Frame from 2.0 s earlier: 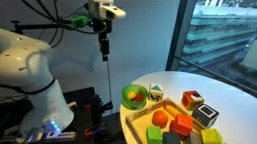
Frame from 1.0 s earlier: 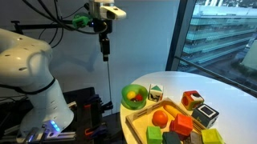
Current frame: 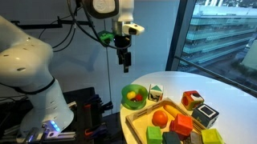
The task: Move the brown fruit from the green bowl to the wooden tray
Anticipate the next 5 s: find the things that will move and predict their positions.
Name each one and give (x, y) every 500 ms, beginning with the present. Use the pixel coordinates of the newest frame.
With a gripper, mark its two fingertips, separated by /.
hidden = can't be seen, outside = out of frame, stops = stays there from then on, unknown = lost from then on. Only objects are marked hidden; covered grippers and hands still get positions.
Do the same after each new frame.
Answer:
gripper: (125, 73)/(121, 65) (133, 78)/(127, 71) (137, 84)/(131, 77) (138, 89)/(132, 81) (138, 89)/(132, 81) (136, 94)/(130, 85) (136, 98)/(131, 88) (135, 99)/(131, 89) (135, 99)/(131, 89) (134, 98)/(132, 93) (134, 95)/(134, 95)

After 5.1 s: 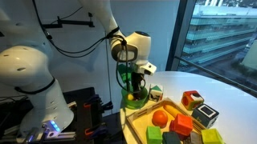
brown fruit: (135, 102) (136, 101) (136, 100) (136, 100) (136, 100) (136, 99) (136, 99) (137, 99) (137, 99) (137, 97) (138, 95)
gripper: (134, 95)/(134, 95) (136, 95)/(134, 91) (139, 97)/(134, 87) (140, 97)/(135, 88) (140, 99)/(134, 90) (140, 100)/(134, 91) (140, 101)/(135, 92) (139, 100)/(136, 95) (139, 101)/(136, 95) (140, 98)/(137, 92) (141, 95)/(138, 89)

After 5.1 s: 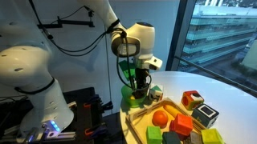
brown fruit: (138, 95) (141, 92) (143, 95) (141, 108) (145, 120) (148, 124) stops
gripper: (141, 95)/(138, 89) (143, 91)/(140, 85) (146, 96)/(142, 90) (144, 110)/(140, 102) (137, 121)/(134, 112) (140, 123)/(137, 115) (138, 125)/(133, 109) (133, 117)/(128, 102) (131, 104)/(125, 91) (129, 87)/(124, 78) (130, 72)/(124, 64)

